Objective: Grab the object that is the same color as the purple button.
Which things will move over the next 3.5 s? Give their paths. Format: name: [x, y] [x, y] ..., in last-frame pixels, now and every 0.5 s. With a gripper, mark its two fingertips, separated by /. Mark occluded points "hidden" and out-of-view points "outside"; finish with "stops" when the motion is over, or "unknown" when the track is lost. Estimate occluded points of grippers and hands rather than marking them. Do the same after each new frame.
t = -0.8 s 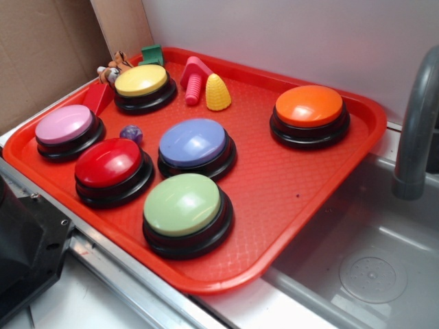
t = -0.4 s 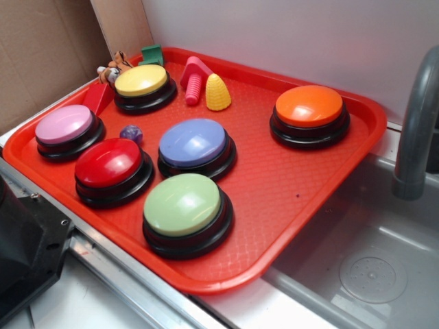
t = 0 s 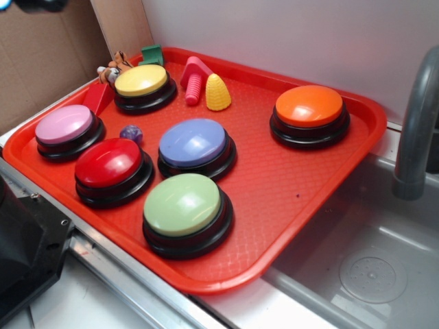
small purple die: [131, 135] [131, 135] [131, 135] [131, 135] [131, 135] [131, 129] [131, 101] [132, 73]
robot's right gripper: [8, 14]/[54, 13] [57, 55]/[113, 36] [96, 96]/[148, 75] [116, 124]/[165, 107] [114, 138]/[163, 125] [112, 148]/[160, 136] [123, 149]/[155, 140] [121, 99]/[154, 90]

